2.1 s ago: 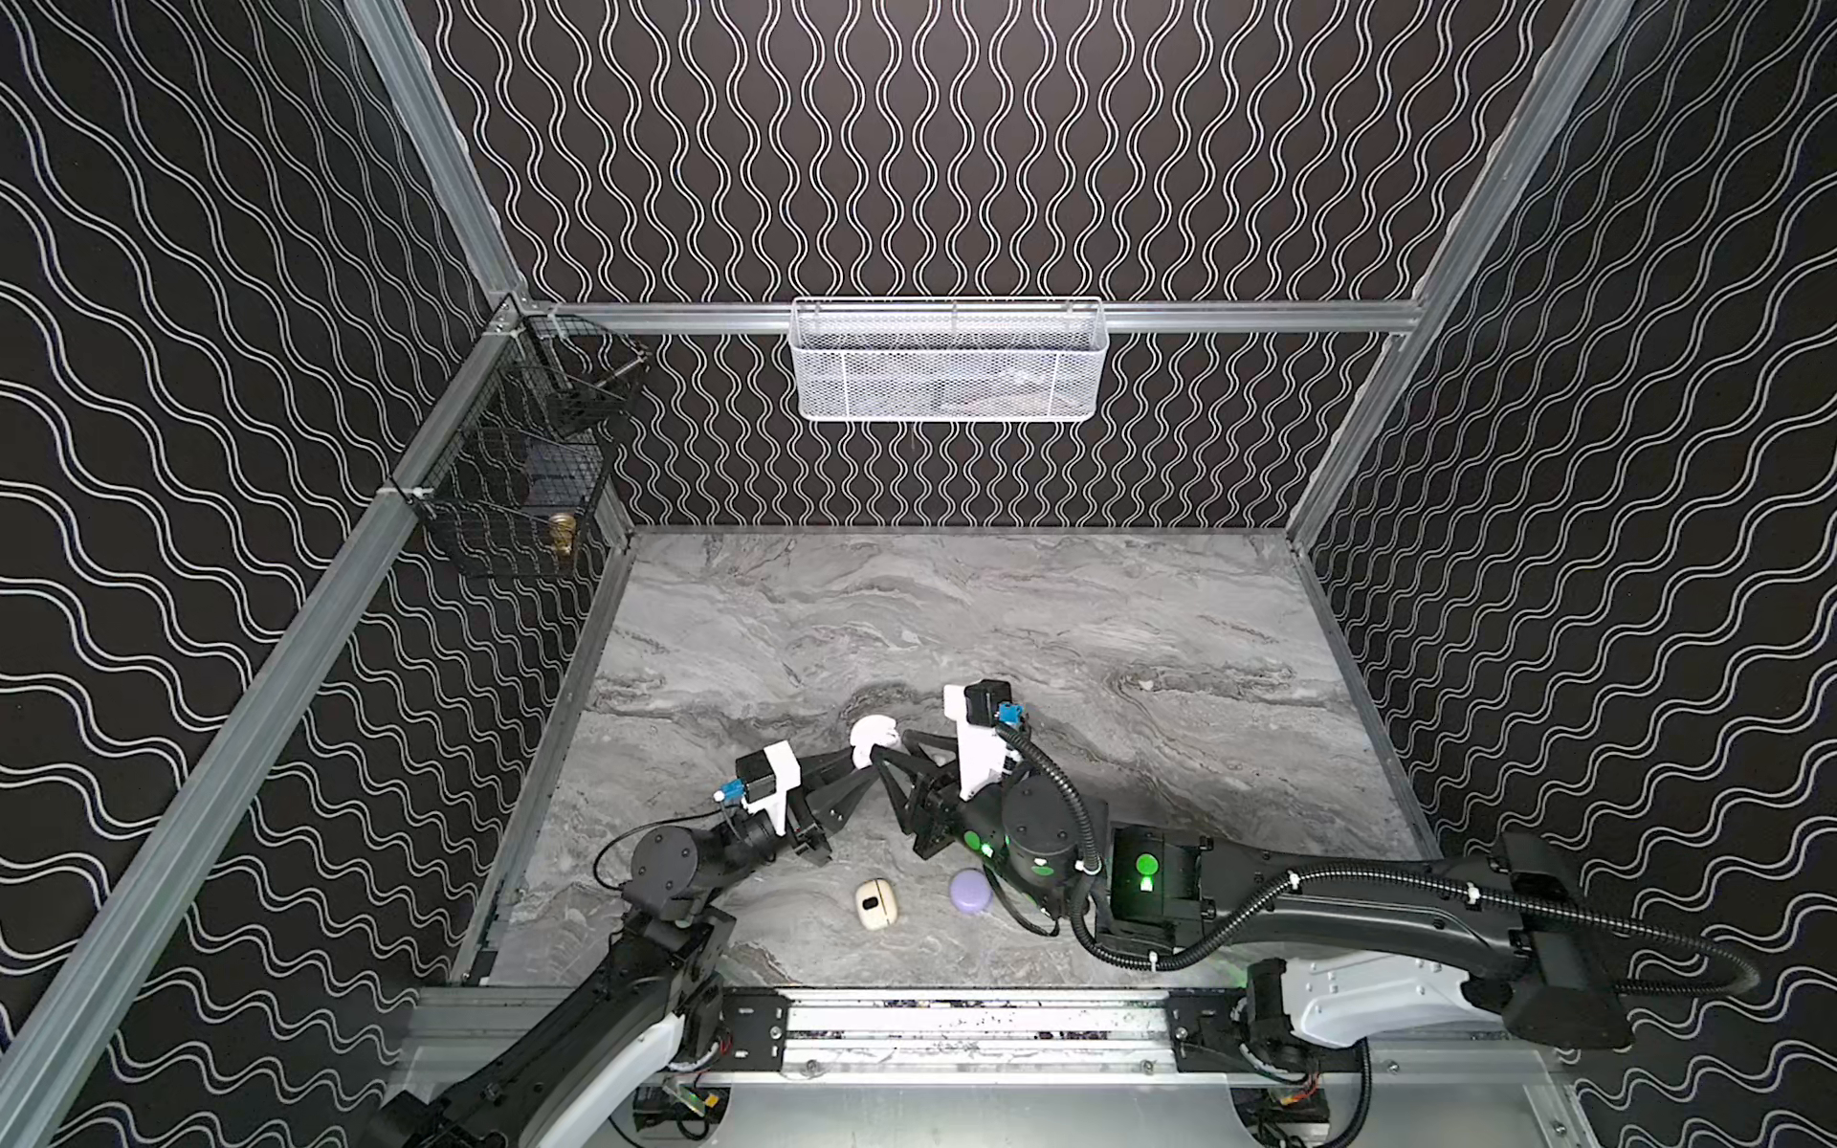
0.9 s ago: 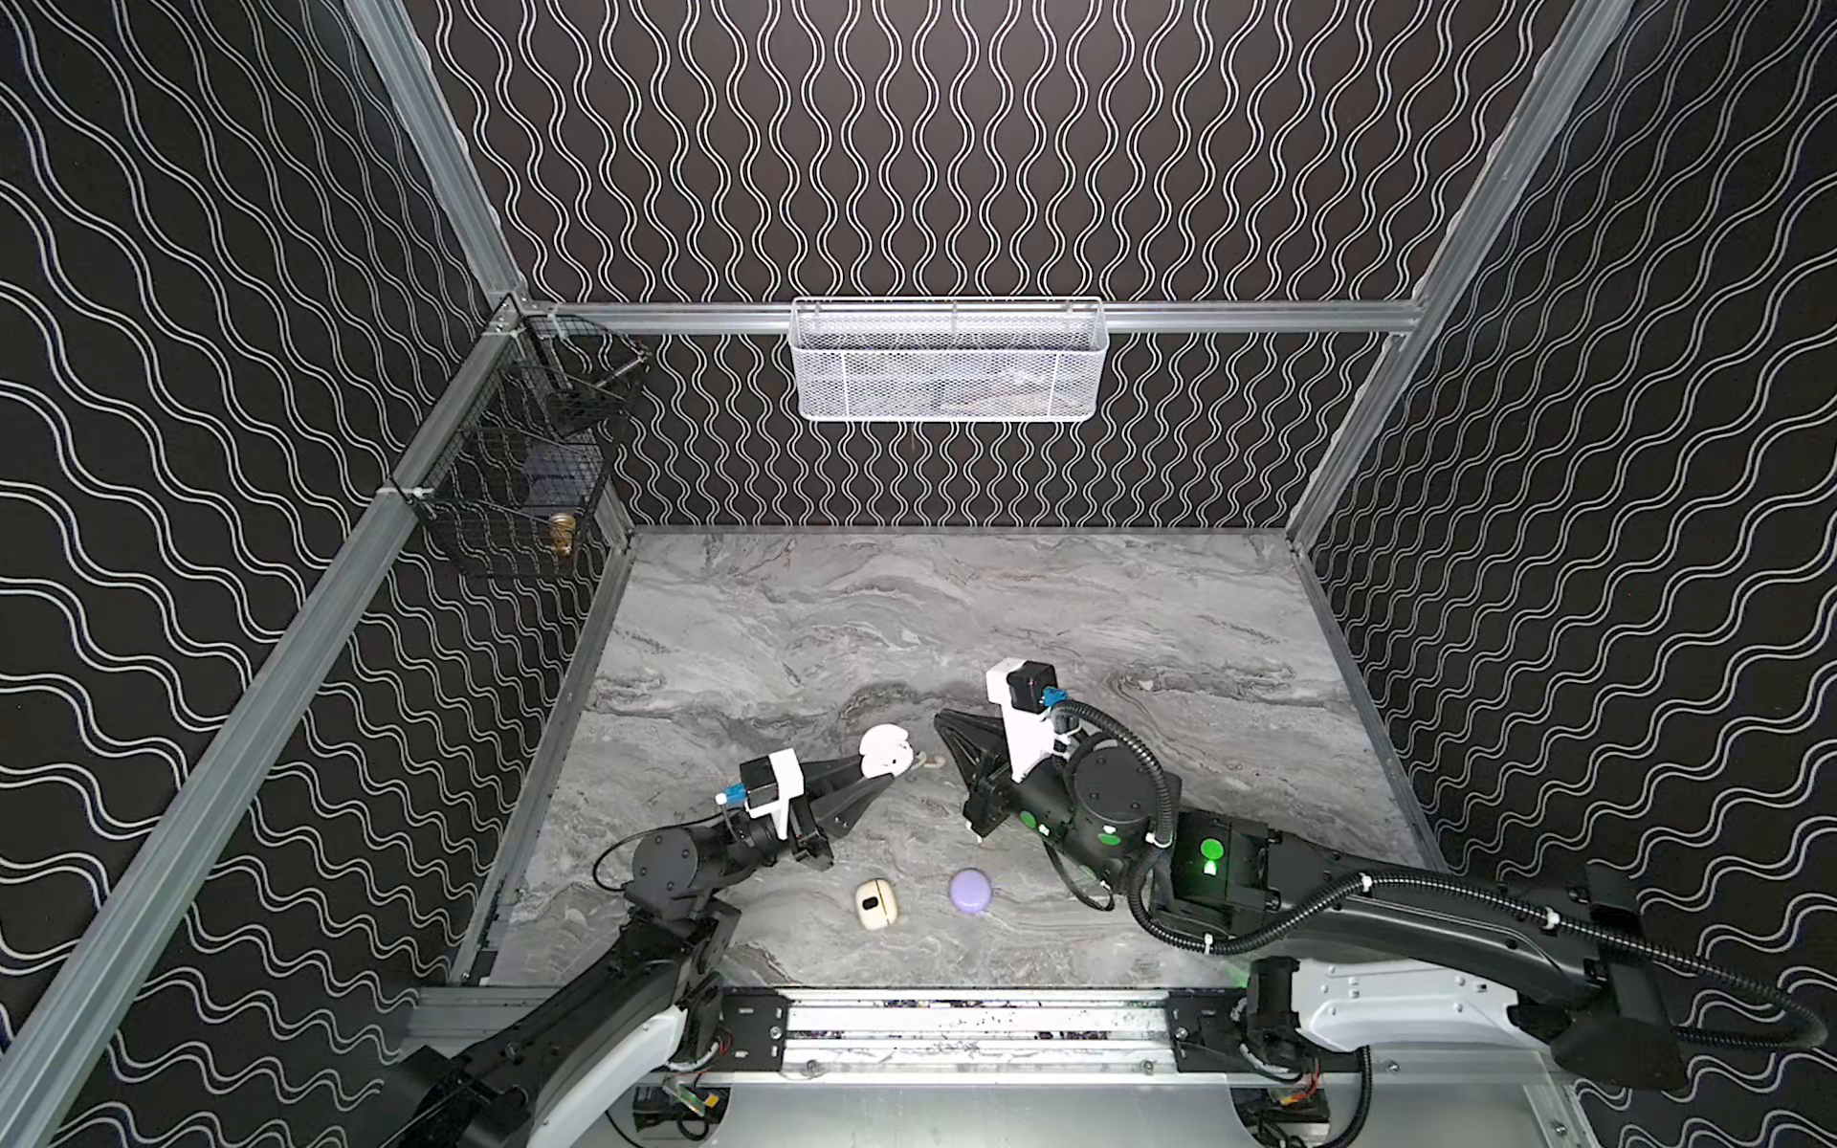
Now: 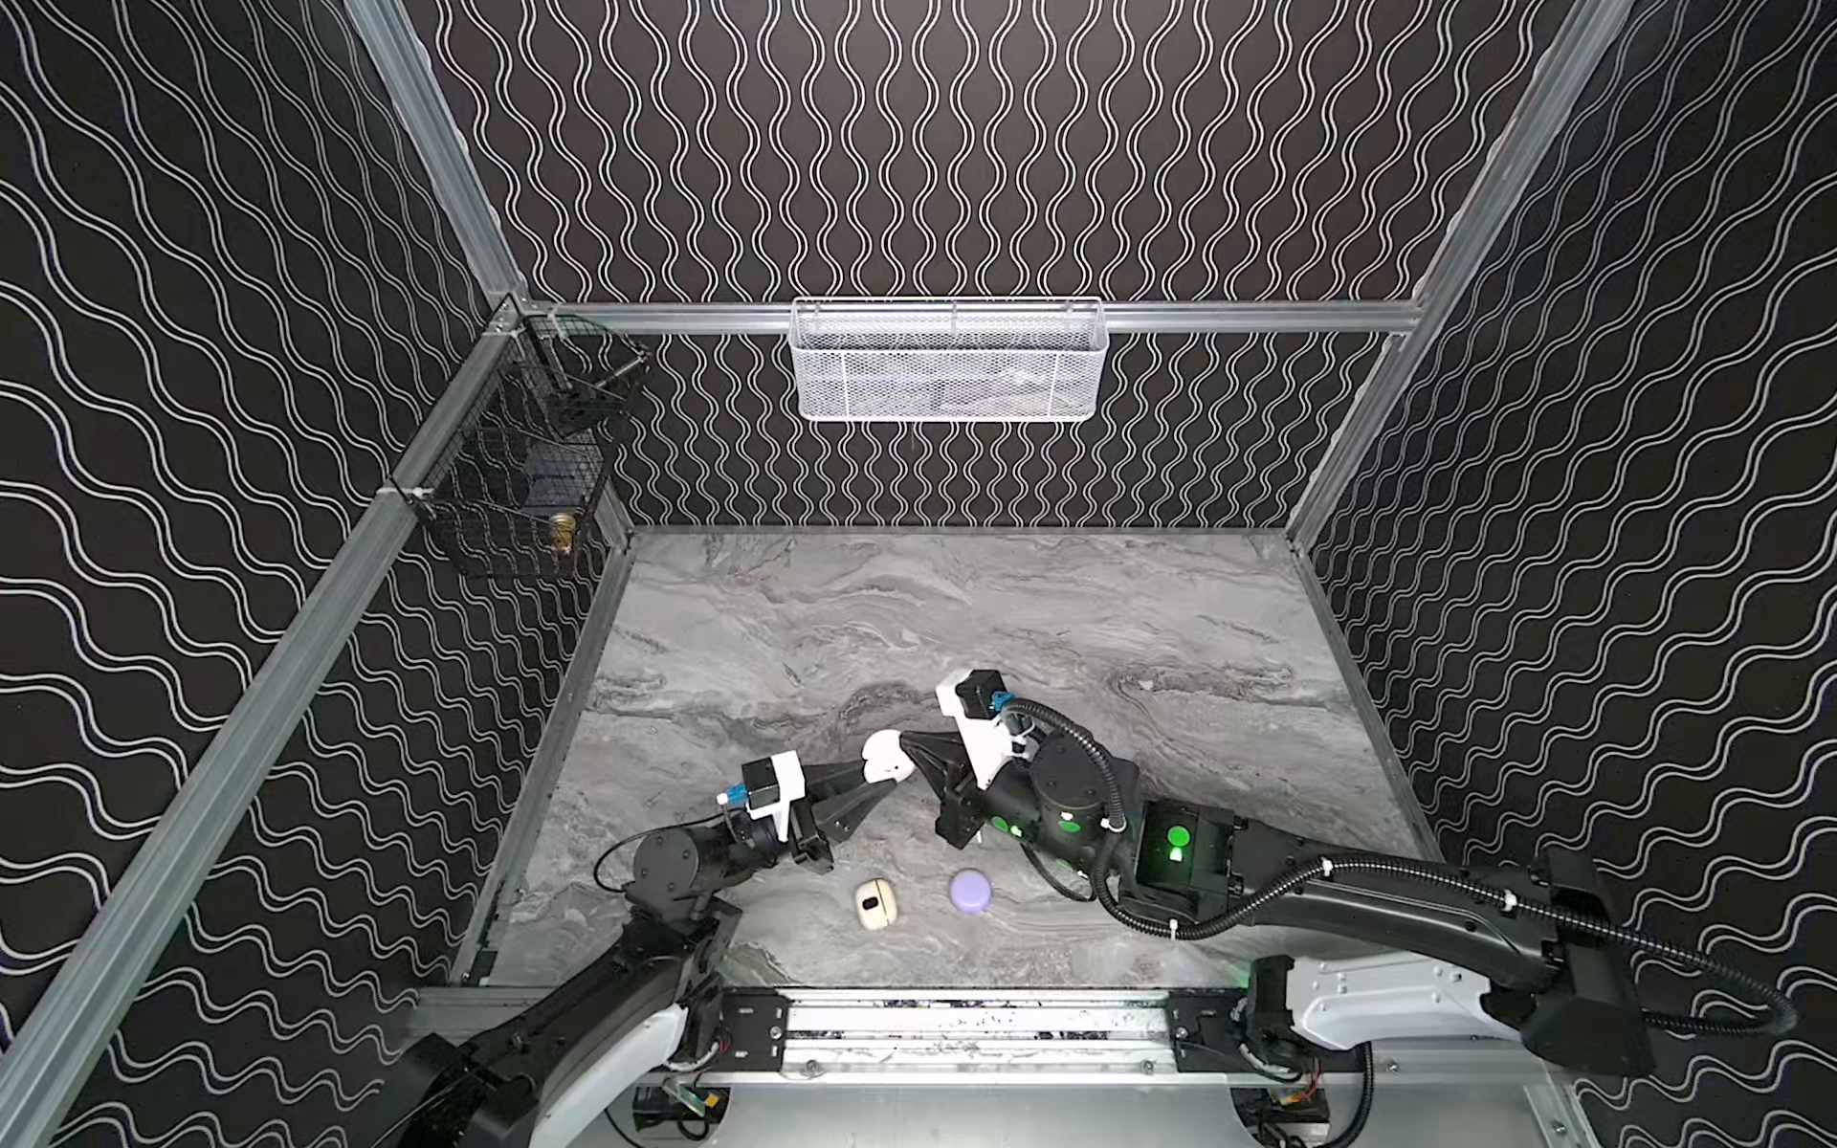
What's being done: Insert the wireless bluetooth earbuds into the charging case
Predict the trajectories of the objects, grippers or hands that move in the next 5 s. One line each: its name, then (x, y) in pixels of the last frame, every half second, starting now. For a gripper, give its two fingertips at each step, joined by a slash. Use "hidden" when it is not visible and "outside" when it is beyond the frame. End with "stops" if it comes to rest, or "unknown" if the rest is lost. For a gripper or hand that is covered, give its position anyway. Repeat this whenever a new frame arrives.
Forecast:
white charging case: (887, 755) (878, 744) (865, 729) (869, 731) (851, 723) stops
left gripper: (876, 758)/(896, 778) (867, 749)/(887, 767) (853, 738)/(876, 752) (857, 738)/(880, 752) (840, 728)/(863, 743) stops
right gripper: (898, 740)/(907, 732) (961, 717)/(972, 708) (972, 759)/(987, 753) (954, 825)/(973, 814) (952, 843)/(975, 829) (958, 844)/(978, 829) (959, 842)/(979, 829) (959, 842)/(979, 830) (961, 843)/(979, 832) stops

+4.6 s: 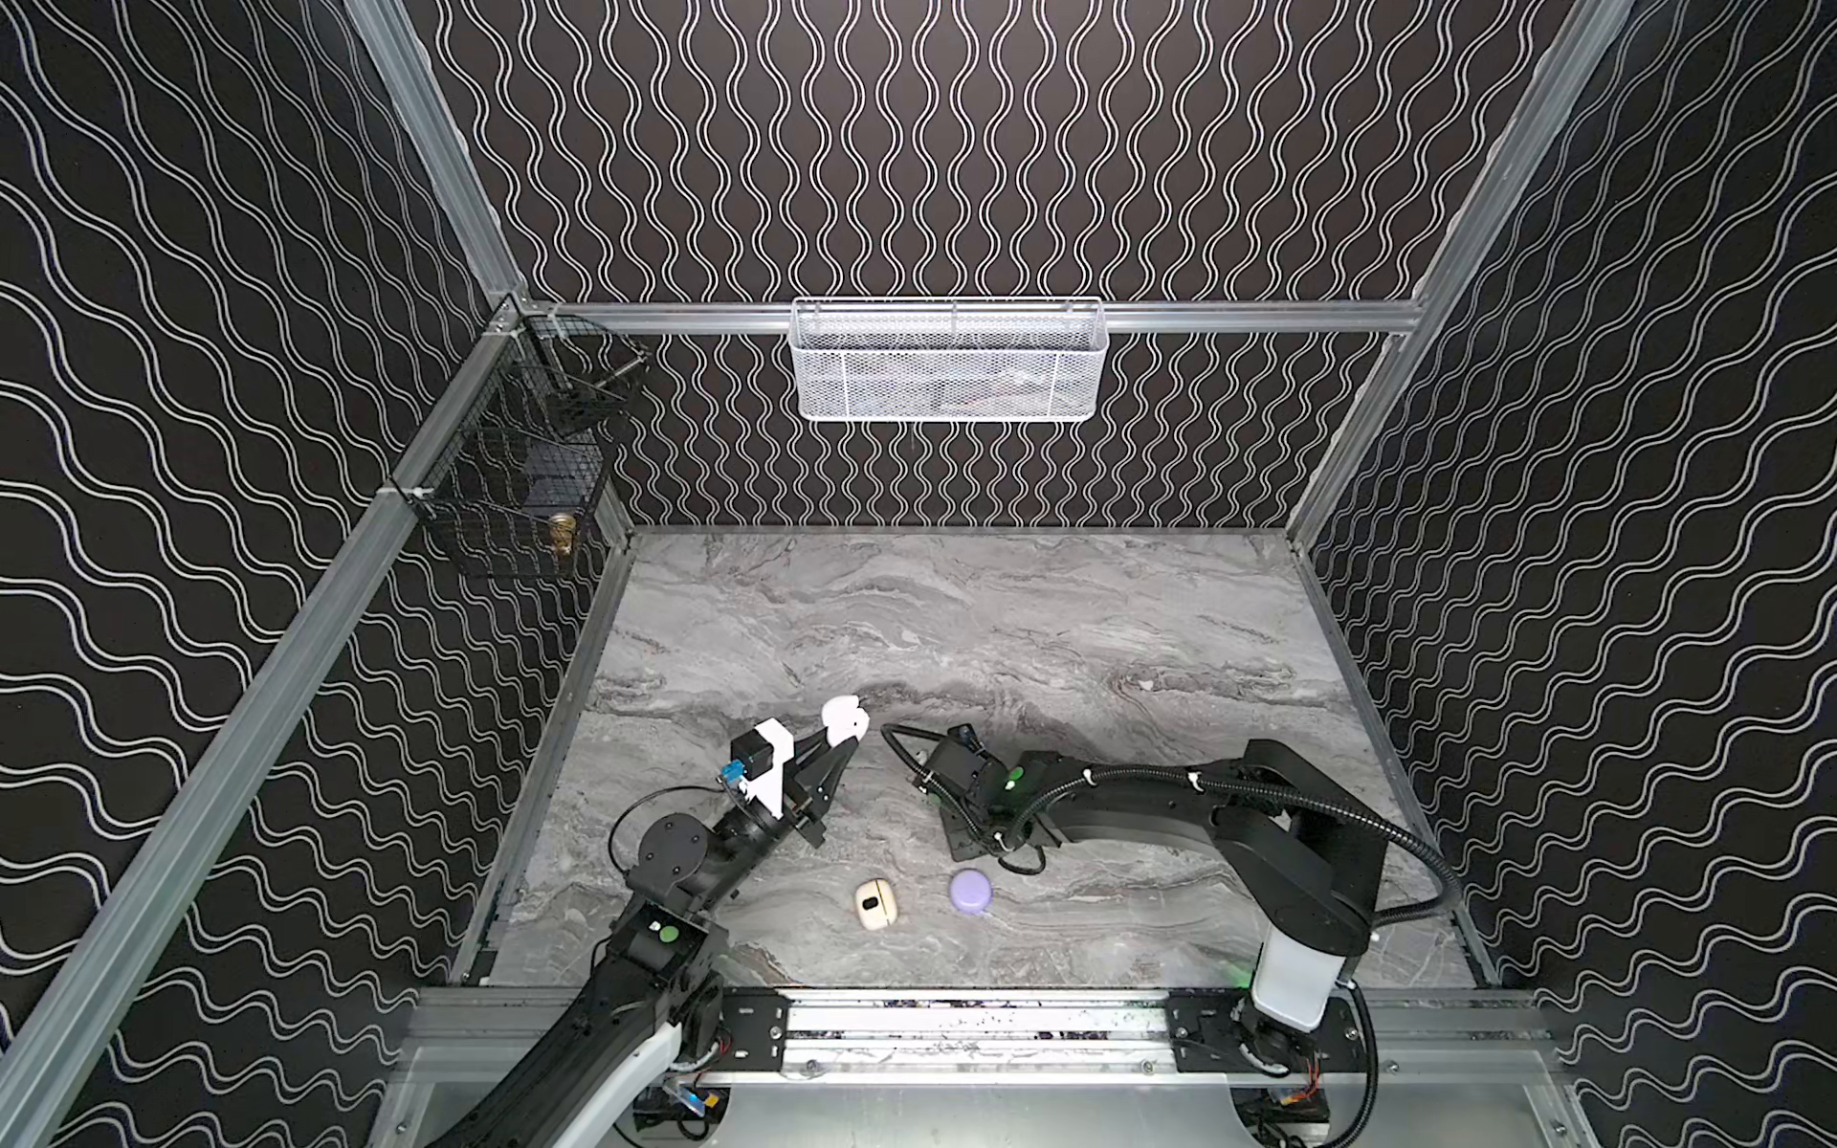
right gripper: (961, 844)/(976, 832) (953, 847)/(964, 838) (956, 852)/(967, 844) (954, 843)/(965, 834) (931, 777)/(940, 768) (876, 748)/(888, 740) (848, 746)/(860, 738) stops

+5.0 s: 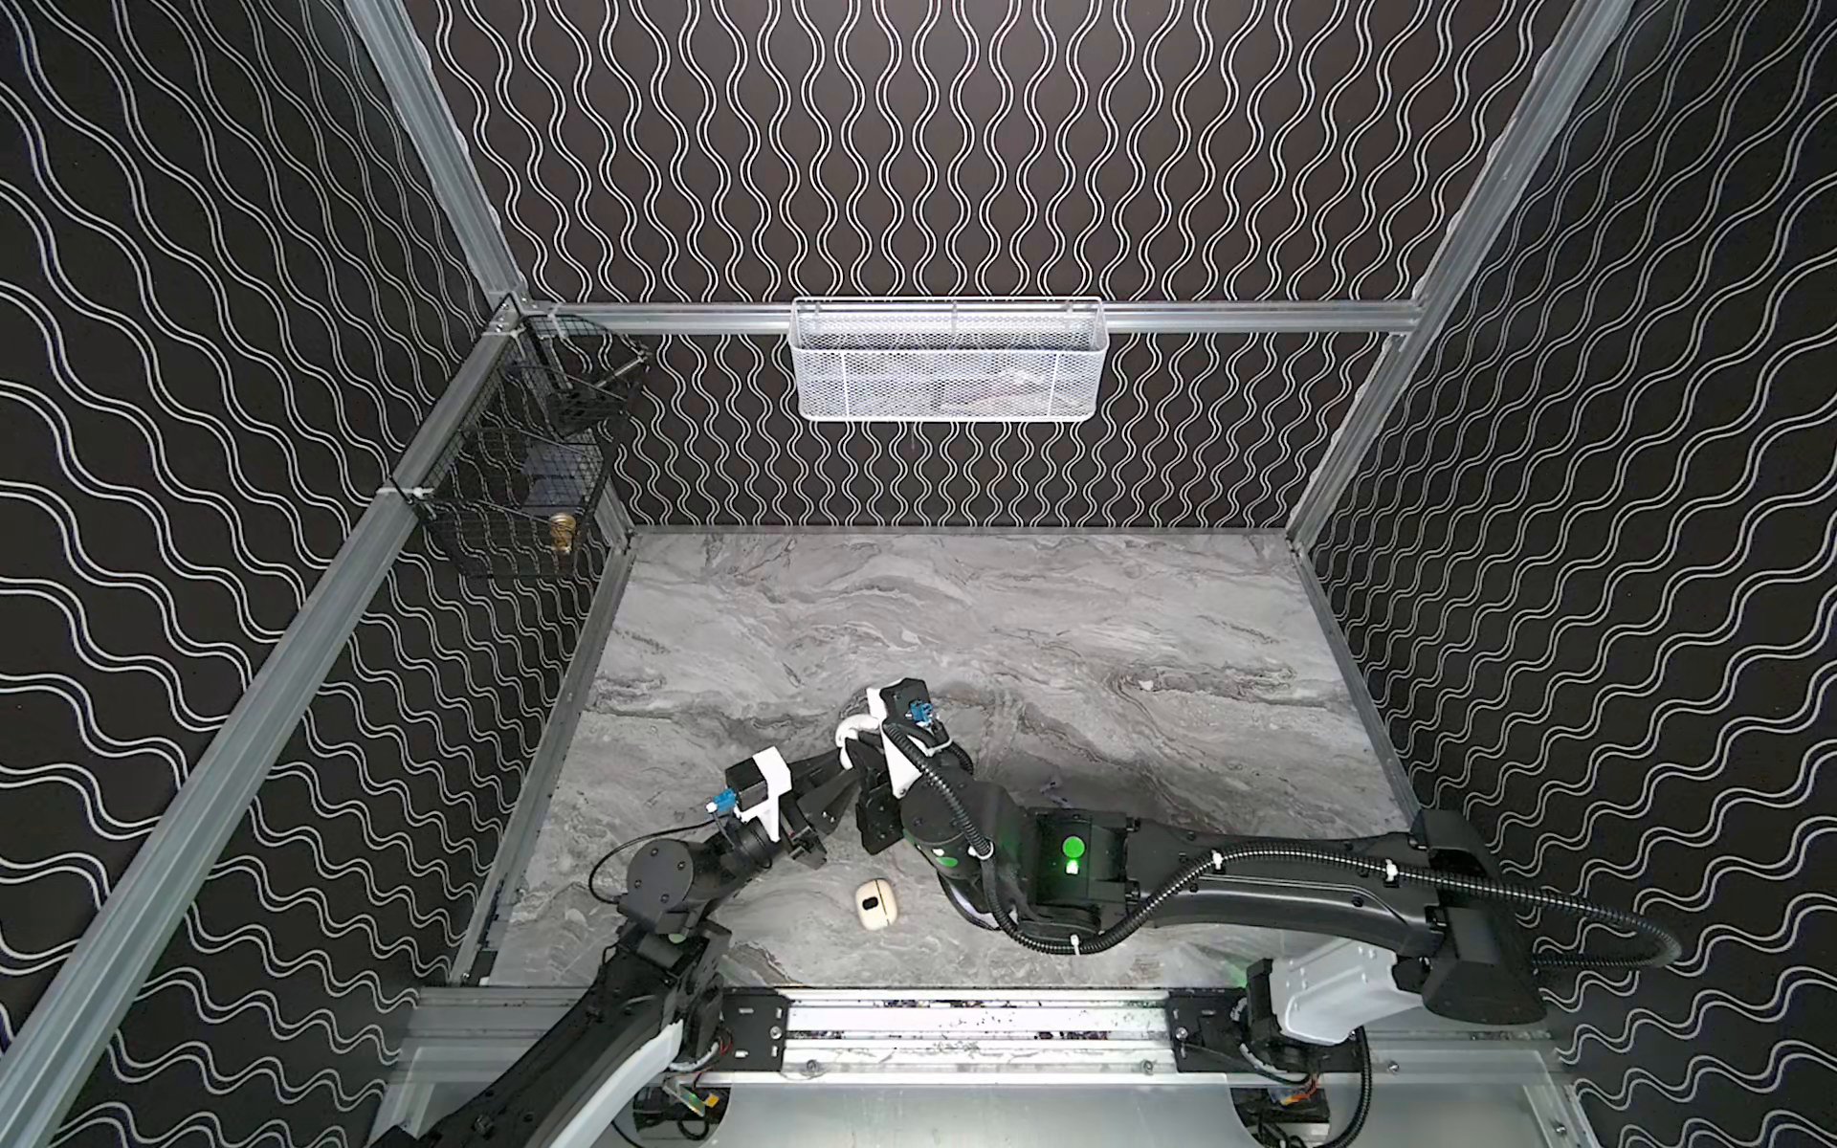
white charging case: (858, 738) (858, 738) (870, 747) (884, 759) (892, 766) (890, 762) (892, 758) (901, 761) (901, 765) (897, 771) (893, 731)
white earbud: hidden (864, 740) hidden hidden hidden hidden (897, 764) (904, 766) hidden hidden hidden
left gripper: (847, 746)/(867, 763) (847, 746)/(869, 763) (858, 754)/(878, 772) (873, 763)/(889, 783) (881, 769)/(896, 789) (878, 766)/(898, 785) (881, 764)/(900, 782) (890, 766)/(907, 787) (890, 766)/(909, 789) (890, 766)/(908, 789) (881, 730)/(900, 748)
right gripper: (850, 746)/(861, 738) (857, 741)/(878, 728) (868, 740)/(888, 728) (880, 740)/(896, 730) (887, 743)/(901, 734) (890, 750)/(905, 739) (906, 732)/(920, 724) (908, 695)/(919, 687) (886, 728)/(895, 720) (893, 760)/(901, 751) (946, 750)/(957, 739)

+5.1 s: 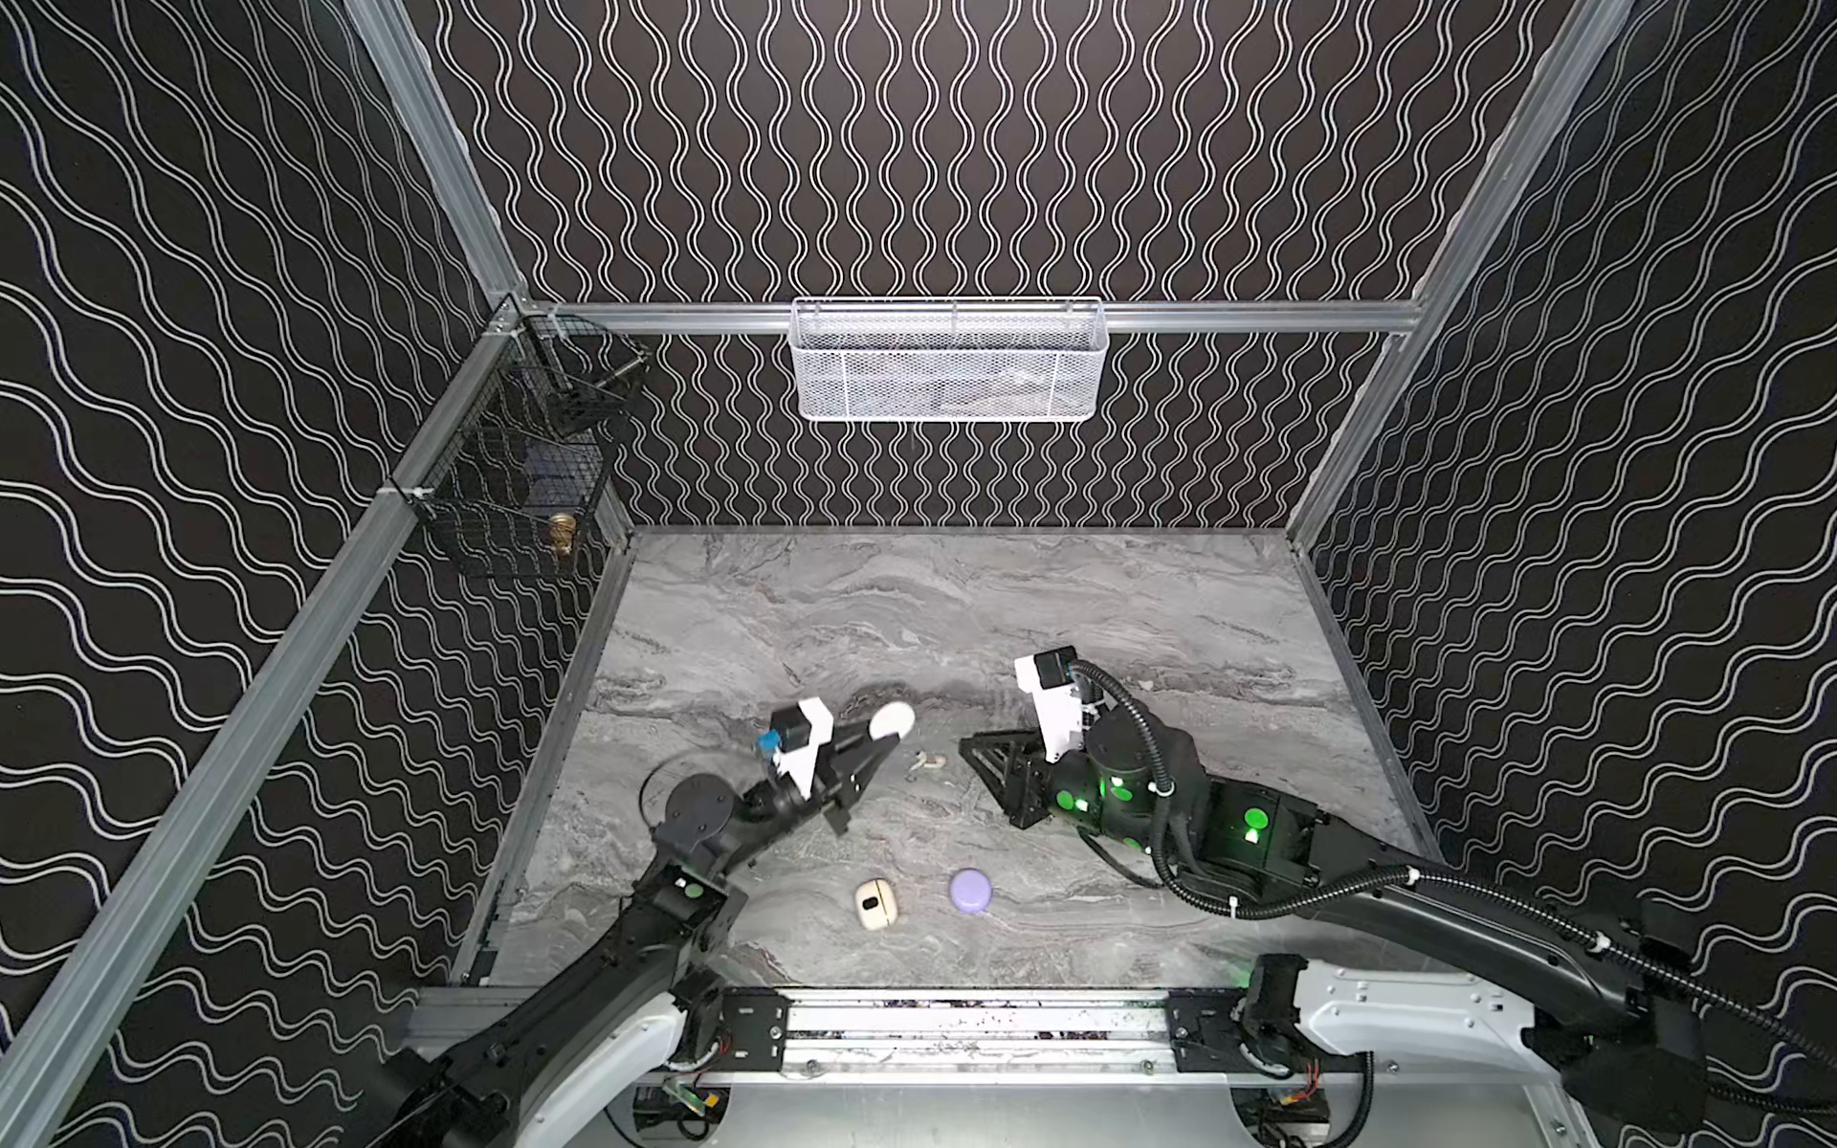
white charging case: (893, 720) (838, 709) stops
purple charging case: (970, 890) (970, 890) (970, 890) (970, 890) hidden hidden hidden hidden (927, 806) (920, 763) (941, 712)
left gripper: (878, 720)/(898, 738) (827, 700)/(841, 720) (824, 700)/(843, 719) (825, 684)/(842, 703) (809, 691)/(825, 715) (802, 696)/(814, 724) (801, 697)/(812, 726) (809, 690)/(813, 722) (820, 681)/(815, 717) (831, 648)/(809, 699) (853, 686)/(841, 729)
right gripper: (959, 746)/(970, 735) (970, 775)/(999, 763) (977, 849)/(1013, 838) (957, 896)/(999, 886) (942, 906)/(987, 893) (937, 904)/(978, 893) (927, 904)/(964, 893) (920, 872)/(955, 859) (915, 831)/(948, 817) (900, 774)/(937, 751) (921, 726)/(956, 689)

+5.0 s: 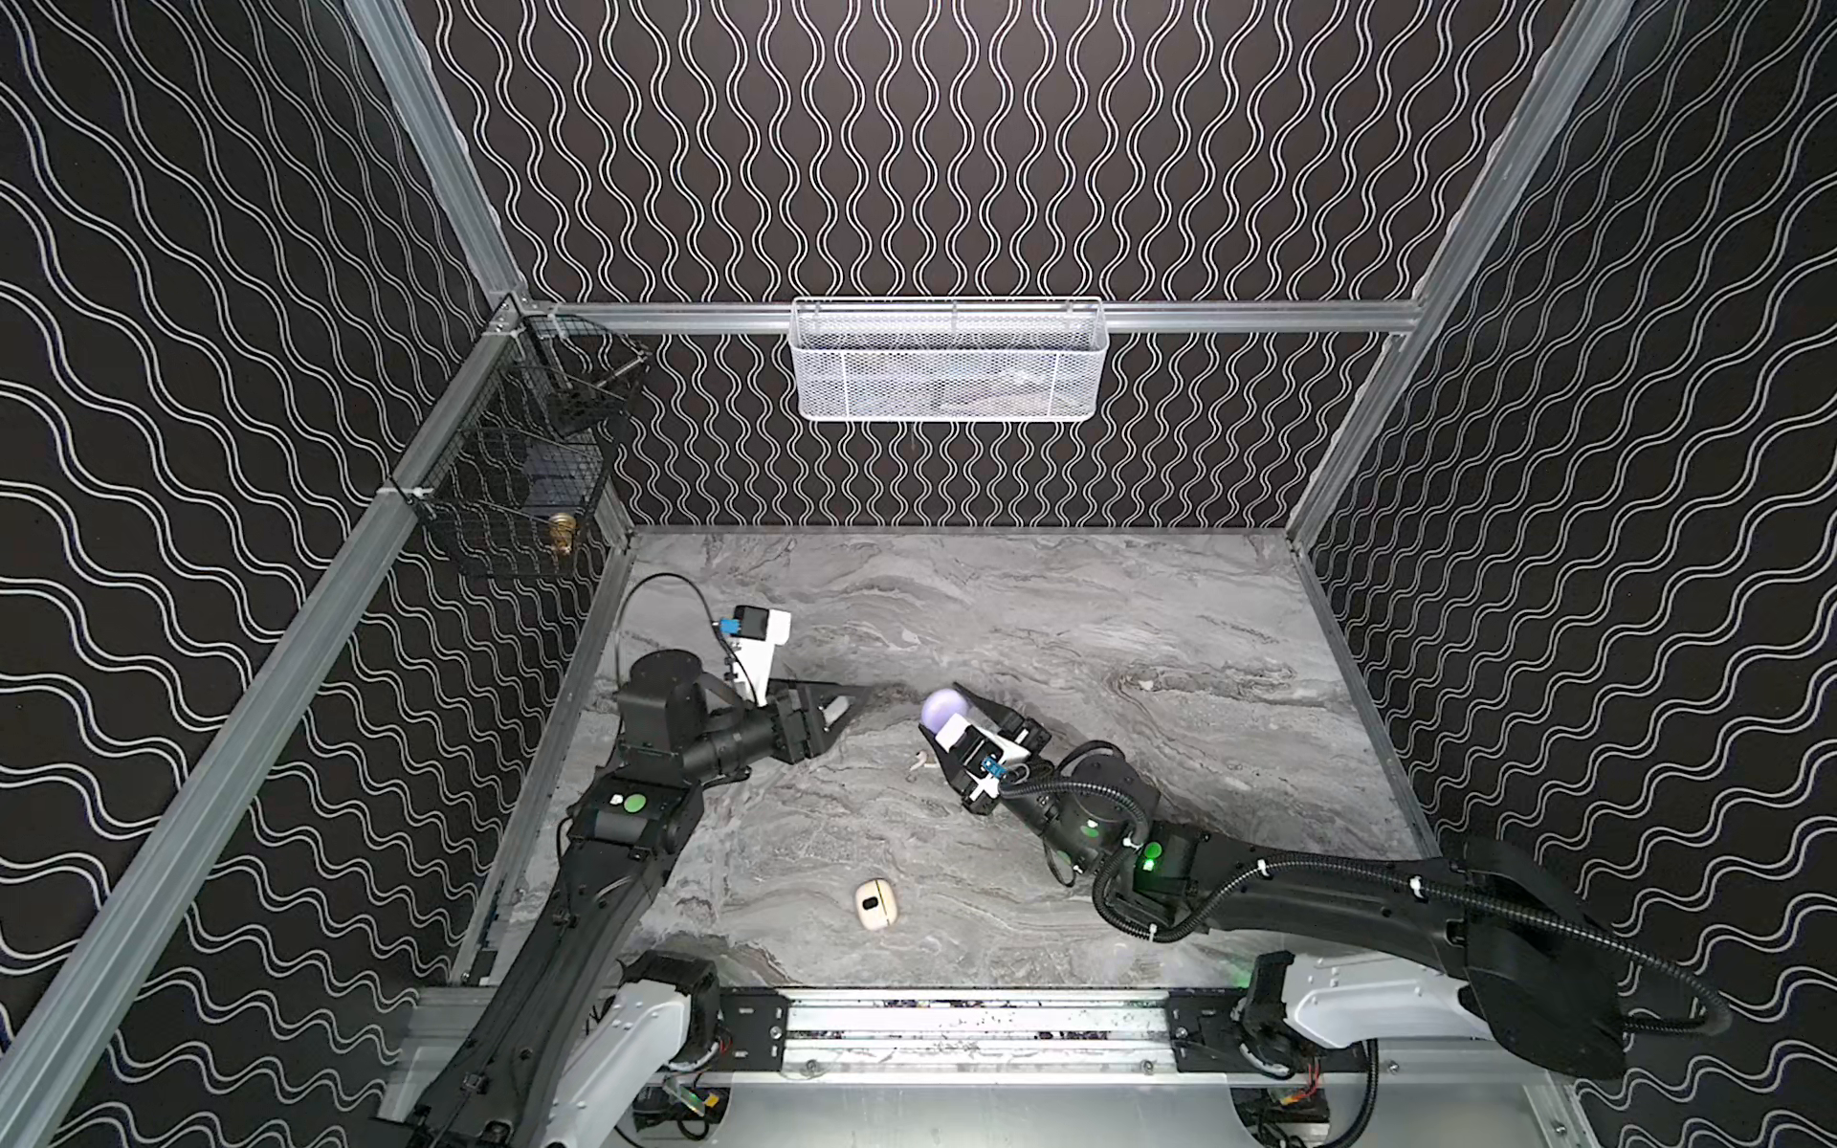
purple charging case: (941, 712) (947, 721) (939, 732) (930, 735) (930, 735) (925, 739) (916, 746) (906, 773) (905, 780) (910, 764) (929, 724)
left gripper: (853, 686)/(841, 729) (897, 695)/(909, 718) (918, 720)/(933, 743) (921, 729)/(933, 755) (927, 732)/(933, 752) (921, 734)/(929, 757) (911, 736)/(924, 759) (898, 762)/(914, 786) (895, 773)/(913, 798) (900, 764)/(919, 788) (918, 729)/(938, 748)
right gripper: (921, 726)/(956, 689) (928, 740)/(960, 696) (924, 758)/(947, 709) (921, 761)/(936, 709) (921, 761)/(936, 709) (926, 768)/(947, 707) (933, 775)/(972, 708) (931, 788)/(964, 724) (925, 777)/(956, 717) (920, 747)/(960, 687) (997, 697)/(1049, 652)

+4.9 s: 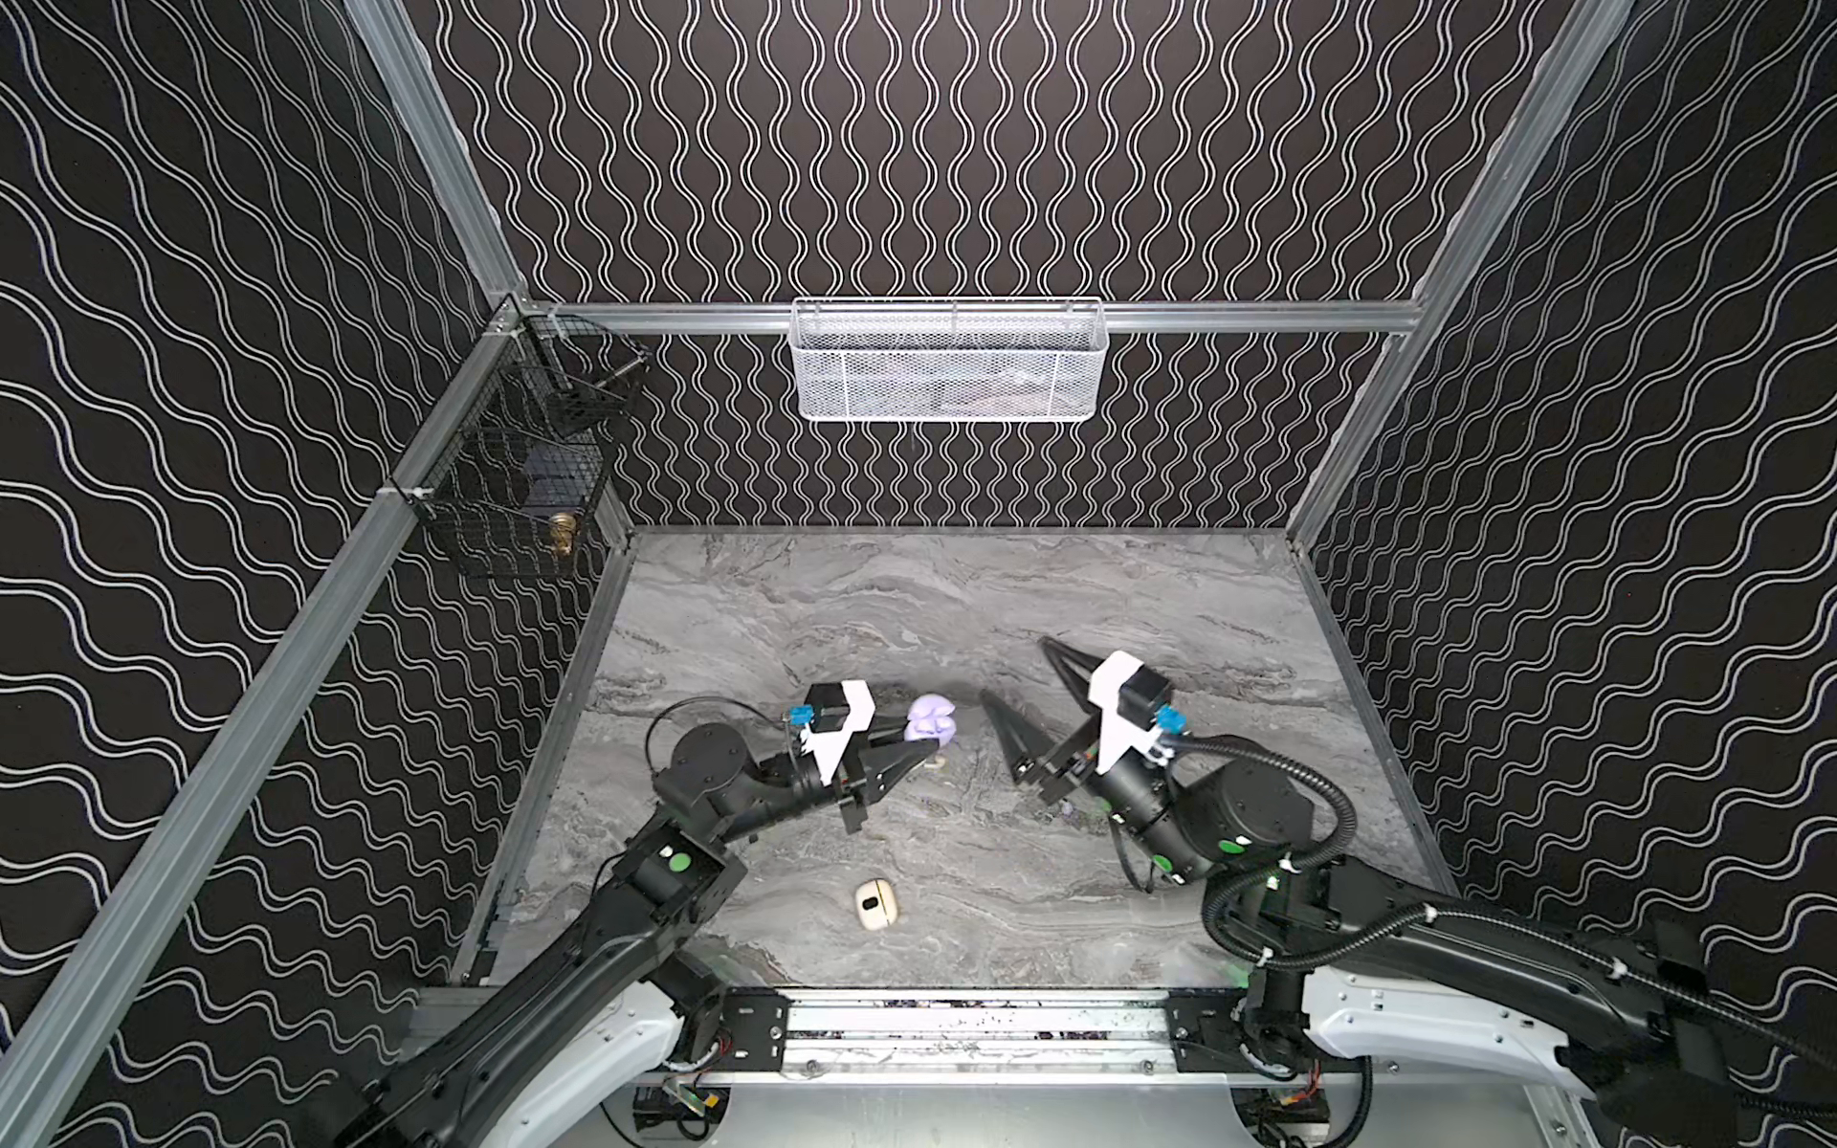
right gripper: (982, 692)/(1042, 637) (1059, 720)/(1079, 712) (1059, 801)/(1085, 792) (1059, 813)/(1083, 806) (1059, 809)/(1082, 804) (1051, 802)/(1074, 796) stops

